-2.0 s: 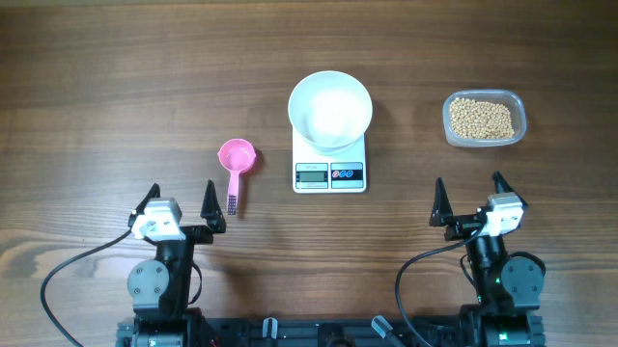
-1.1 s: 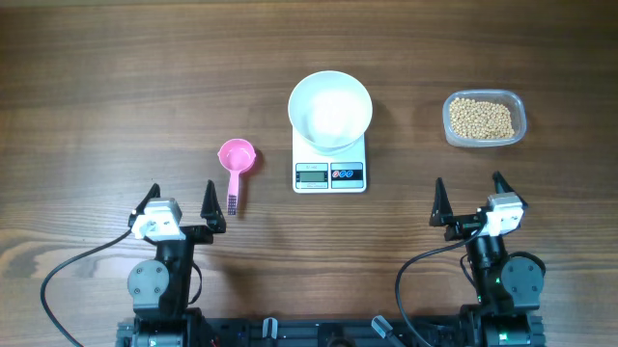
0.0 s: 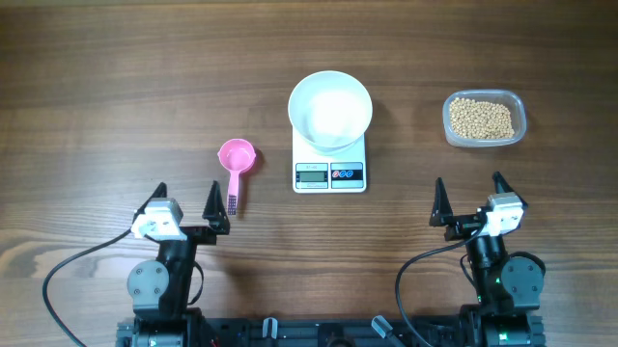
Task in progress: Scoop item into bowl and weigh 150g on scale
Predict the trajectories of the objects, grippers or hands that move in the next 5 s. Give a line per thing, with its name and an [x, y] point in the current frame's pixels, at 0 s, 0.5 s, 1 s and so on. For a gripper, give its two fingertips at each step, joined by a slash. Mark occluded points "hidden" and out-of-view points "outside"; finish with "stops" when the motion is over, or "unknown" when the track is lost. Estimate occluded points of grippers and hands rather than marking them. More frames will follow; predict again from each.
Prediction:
robot's left gripper: [166, 184]/[215, 183] [191, 174]/[237, 189] [201, 176]/[245, 207] [195, 168]/[242, 188] [220, 156]/[258, 180] [205, 153]/[256, 149] [203, 171]/[254, 156] [193, 168]/[245, 148] [194, 166]/[245, 147] [174, 160]/[224, 137] [155, 160]/[202, 132]

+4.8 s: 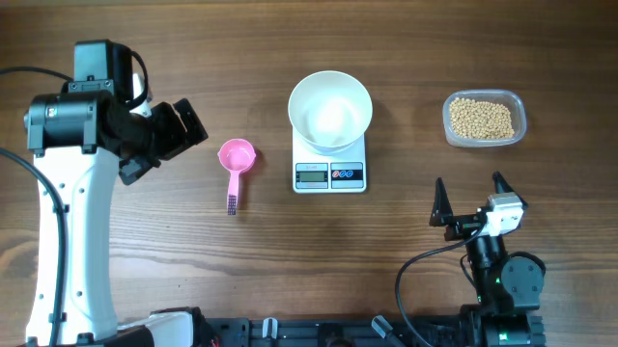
robot's left gripper: [156, 161]/[203, 133] [154, 158]/[202, 129] [155, 157]/[202, 129] [154, 156]/[202, 128] [154, 156]/[202, 128] [155, 159]/[202, 131] [158, 170]/[205, 143] [174, 180]/[220, 155] [187, 198]/[230, 174] [201, 194]/[239, 173] [216, 193]/[247, 178]

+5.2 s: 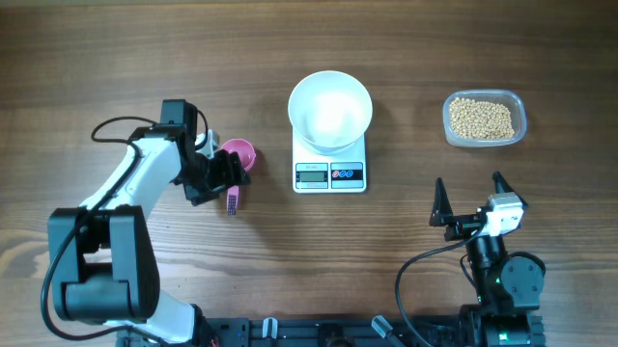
pink measuring scoop: [236, 167] [236, 167] [233, 168] [237, 167] [226, 85] [232, 39] [250, 26] [249, 27] [266, 19] [282, 14] [288, 17]
robot's left gripper: [221, 194]/[250, 181] [232, 188]/[249, 181] [241, 186]/[245, 184] [252, 180]/[252, 180] [256, 90]/[256, 90] [264, 57]/[264, 57] [283, 42]/[283, 42] [281, 40]/[281, 40] [279, 15]/[279, 15] [322, 21]/[322, 21] [323, 20]/[323, 20]
robot's right gripper: [439, 179]/[493, 173] [440, 179]/[493, 173] [440, 179]/[493, 173] [440, 179]/[493, 173] [442, 175]/[498, 167] [457, 182]/[485, 163] [497, 135]/[551, 132] [416, 53]/[433, 52] [329, 53]/[329, 73] [339, 33]/[333, 60] [338, 38]/[334, 52]

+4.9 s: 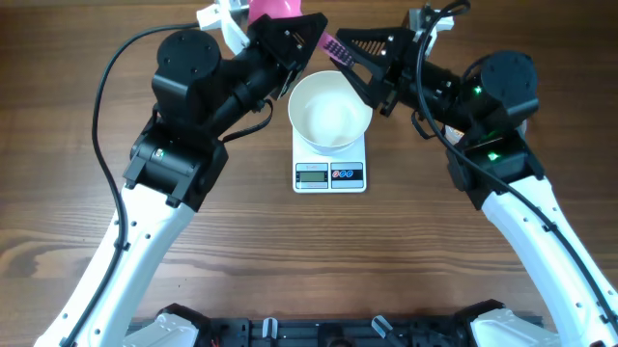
robot's right gripper: [338, 37]/[334, 53] [337, 40]/[334, 53] [334, 45]/[331, 58] [334, 46]/[332, 57] [333, 51]/[330, 59] stops

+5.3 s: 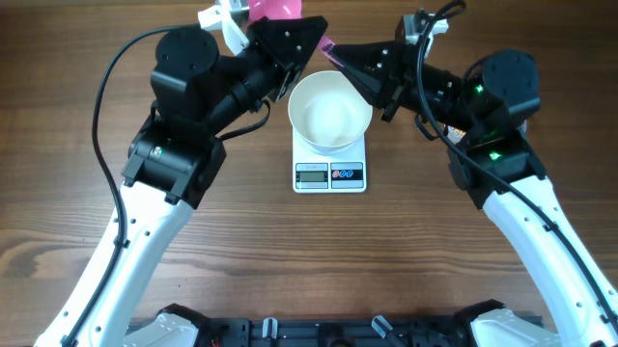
pink measuring scoop: [288, 18] [304, 10] [392, 17] [484, 55] [514, 80] [521, 73] [523, 67] [510, 65] [506, 65] stops
robot's left gripper: [322, 26]/[324, 23] [314, 46]/[333, 11] [304, 75]/[336, 48] [281, 100]/[319, 72] [273, 135]/[303, 122] [300, 151]/[300, 151] [332, 165]/[332, 165] [335, 154]/[335, 154] [322, 188]/[322, 188] [335, 178]/[335, 178] [339, 180]/[339, 180]
robot's right gripper: [334, 53]/[334, 54] [349, 47]/[349, 47] [427, 37]/[427, 37] [499, 86]/[499, 86] [514, 97]/[514, 97] [534, 87]/[534, 87] [534, 81]/[535, 81] [519, 79]/[519, 79] [517, 79]/[517, 79] [516, 80]/[517, 80] [518, 75]/[518, 75]

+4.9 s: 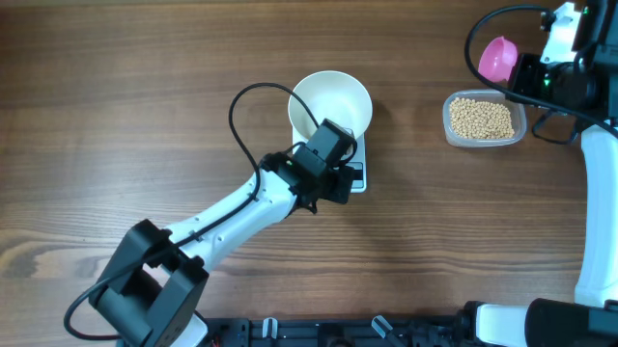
pink measuring scoop: [505, 64] [506, 60] [508, 51] stops
robot's right gripper: [517, 77]/[518, 77] [518, 74]/[519, 74] [520, 66]/[521, 66] stops

